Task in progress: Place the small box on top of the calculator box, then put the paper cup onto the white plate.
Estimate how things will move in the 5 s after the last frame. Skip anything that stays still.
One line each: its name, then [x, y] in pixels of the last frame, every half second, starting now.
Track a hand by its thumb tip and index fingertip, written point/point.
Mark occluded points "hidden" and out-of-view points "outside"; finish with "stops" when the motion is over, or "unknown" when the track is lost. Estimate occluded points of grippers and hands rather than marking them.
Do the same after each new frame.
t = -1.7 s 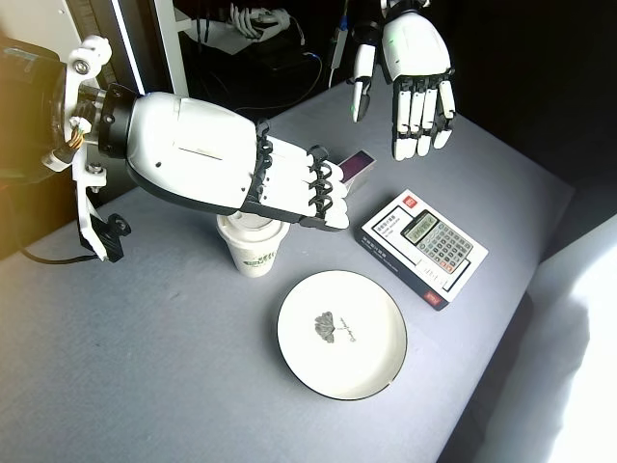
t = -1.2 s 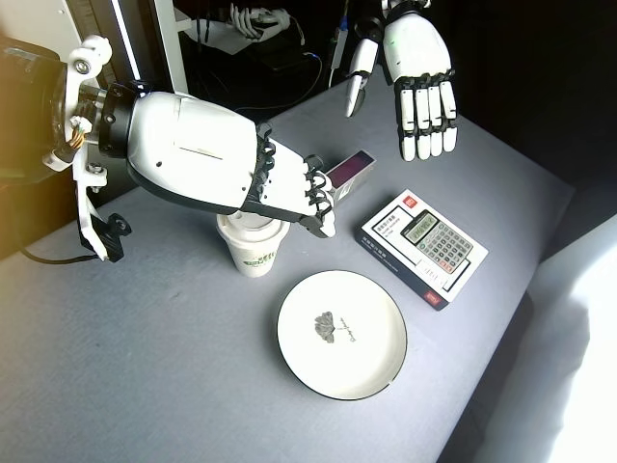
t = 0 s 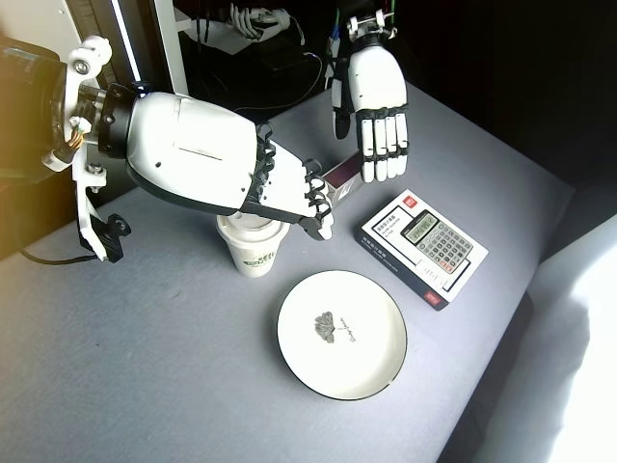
small purple and white box: [347, 179] [347, 179] [347, 179] [345, 176] [344, 172] [344, 172] [352, 175] [378, 187] [403, 206] [415, 215] [415, 218]
right robot hand: [340, 137]/[368, 180] [336, 146]/[361, 190] [333, 154]/[355, 197] [336, 155]/[355, 193] [340, 156]/[355, 189] [341, 157]/[355, 188] [352, 158]/[368, 189] [381, 168]/[401, 198] [406, 185]/[428, 217] [417, 196]/[438, 227] [416, 199]/[437, 228]

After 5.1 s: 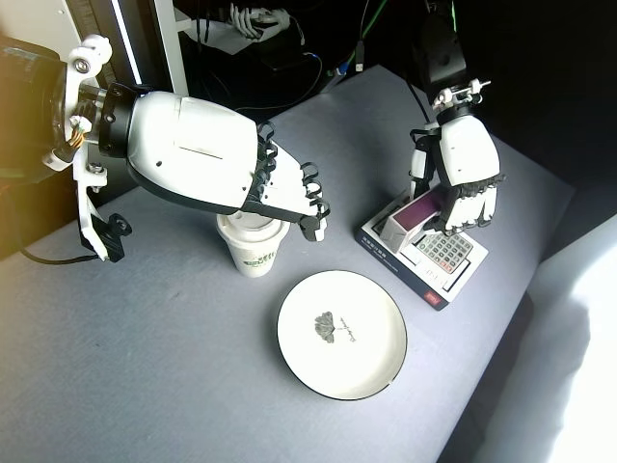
left robot hand: [236, 159]/[314, 190] [236, 159]/[315, 189] [235, 160]/[324, 186] [234, 157]/[333, 175] [241, 175]/[339, 193] [246, 182]/[340, 196] [239, 174]/[327, 181] [236, 175]/[319, 177] [235, 179]/[316, 180] [231, 182]/[312, 183] [229, 185]/[307, 187]
right robot hand: [415, 200]/[437, 229] [398, 207]/[451, 249] [386, 199]/[462, 246] [377, 169]/[470, 217] [346, 130]/[432, 184] [316, 106]/[379, 165] [306, 101]/[359, 162] stops

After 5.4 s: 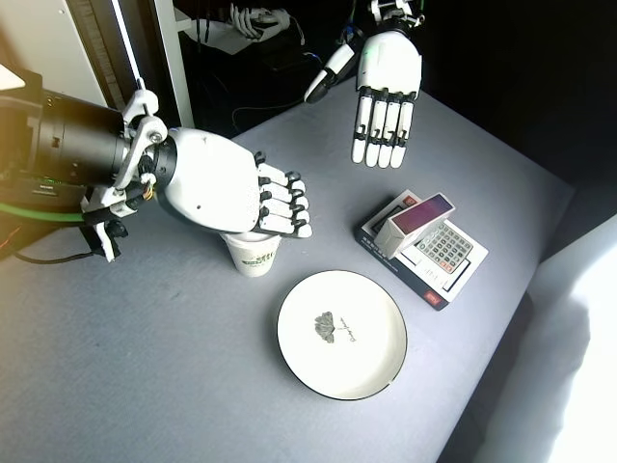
left robot hand: [228, 187]/[304, 188] [233, 194]/[310, 199] [232, 185]/[307, 186] [233, 186]/[308, 186] [234, 188]/[309, 188] [234, 191]/[310, 191] stops
right robot hand: [306, 101]/[358, 162] [307, 103]/[359, 162] [310, 103]/[361, 162] [311, 103]/[363, 162] [313, 103]/[365, 161] [314, 103]/[367, 161] stops

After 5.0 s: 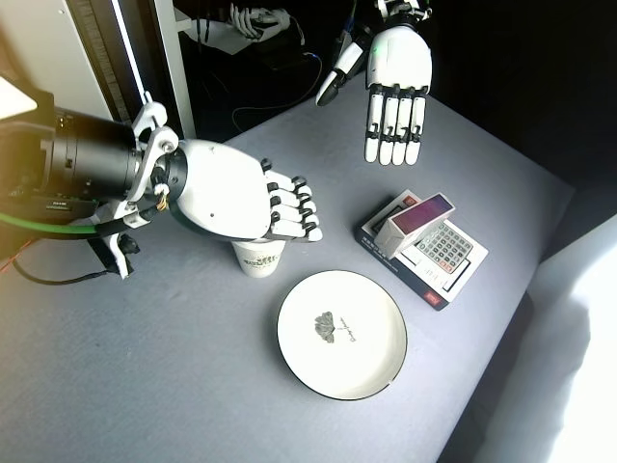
white lidded paper cup: [257, 237] [257, 237] [257, 237] [257, 237] [257, 236] [253, 234] [264, 237] [304, 250] [343, 263] [359, 275] hidden
left robot hand: [234, 191]/[310, 193] [240, 189]/[317, 189] [240, 197]/[315, 205] [240, 196]/[314, 203] [240, 195]/[313, 201] [239, 191]/[300, 199] [254, 192]/[306, 200] [296, 201]/[349, 208] [339, 210]/[392, 215] [352, 231]/[407, 243] [349, 258]/[405, 272]

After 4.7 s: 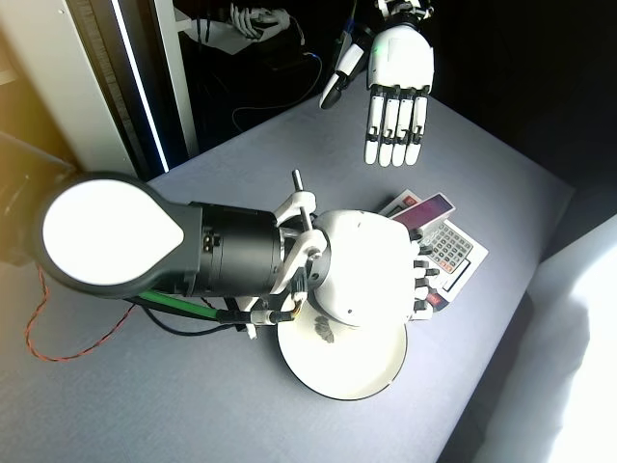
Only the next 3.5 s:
white lidded paper cup: [362, 280] hidden hidden hidden [370, 300] stops
left robot hand: [354, 240]/[410, 256] [345, 269]/[401, 284] [352, 267]/[412, 283] [351, 266]/[423, 291] [351, 265]/[434, 300] [351, 230]/[451, 292] [290, 200]/[421, 246] [267, 199]/[342, 200]

